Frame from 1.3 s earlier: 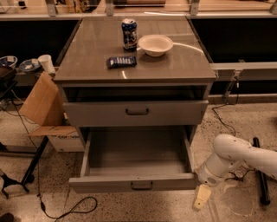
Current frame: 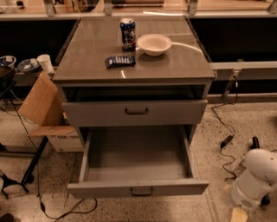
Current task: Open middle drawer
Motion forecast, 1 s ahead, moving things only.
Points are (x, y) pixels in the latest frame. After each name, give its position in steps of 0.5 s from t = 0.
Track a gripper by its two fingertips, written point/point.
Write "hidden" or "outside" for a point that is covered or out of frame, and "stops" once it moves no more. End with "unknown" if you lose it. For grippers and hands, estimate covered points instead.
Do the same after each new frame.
robot gripper: (234, 220)/(226, 191) (238, 220)/(235, 190) (229, 219)/(230, 181)

